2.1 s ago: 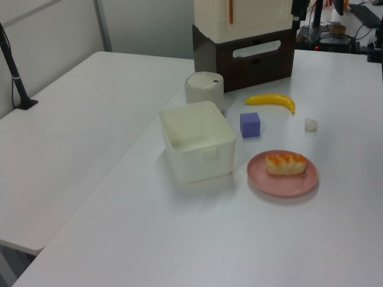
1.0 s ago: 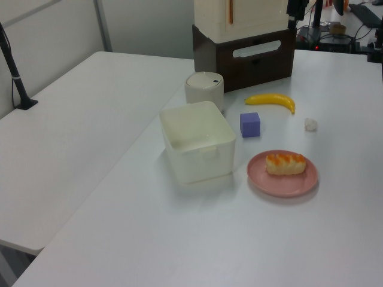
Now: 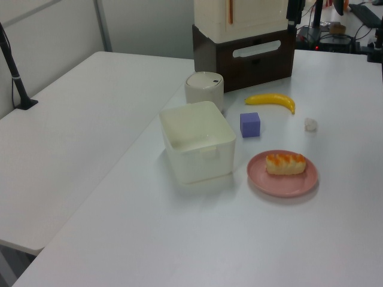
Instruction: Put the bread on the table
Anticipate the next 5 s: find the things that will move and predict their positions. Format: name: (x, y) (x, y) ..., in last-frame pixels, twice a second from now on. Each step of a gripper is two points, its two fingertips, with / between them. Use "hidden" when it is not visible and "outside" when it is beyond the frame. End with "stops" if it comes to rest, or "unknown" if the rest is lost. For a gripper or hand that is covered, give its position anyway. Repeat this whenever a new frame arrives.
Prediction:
gripper: (297, 24)/(291, 33) (297, 24)/(291, 33) (300, 23)/(294, 33) (302, 29)/(300, 41) (294, 55)/(298, 70) (289, 87)/(298, 102) (286, 116)/(296, 133) (288, 126)/(299, 143) (277, 134)/(282, 154) (285, 145)/(293, 166) (287, 150)/(293, 166)

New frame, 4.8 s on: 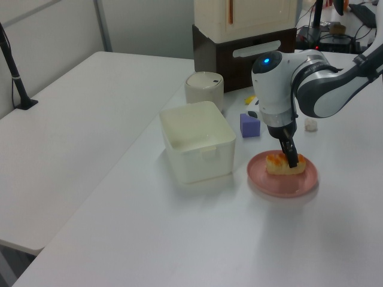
bread roll with orange top: (285, 164) (285, 163) (286, 162) (283, 155) (277, 131) (276, 111) (279, 111) (288, 123) (292, 128) stops
gripper: (286, 148)/(293, 166) (289, 154)/(293, 164) (291, 159)/(292, 161) (288, 154)/(288, 156) (280, 129)/(280, 130) (282, 106)/(282, 107) (285, 110)/(285, 111) (288, 114)/(288, 117) (289, 104)/(287, 120) (286, 79)/(282, 96) (287, 34)/(278, 46)

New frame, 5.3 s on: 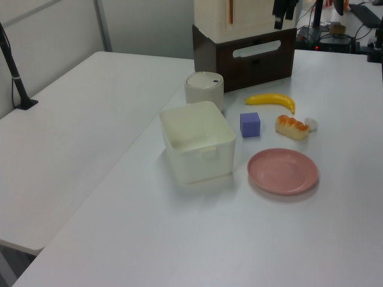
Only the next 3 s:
gripper: (289, 19)/(279, 29) (290, 15)/(282, 24) (292, 16)/(290, 25) (297, 16)/(292, 25) (301, 13)/(294, 21) (304, 14)/(293, 19) (304, 14)/(292, 19)

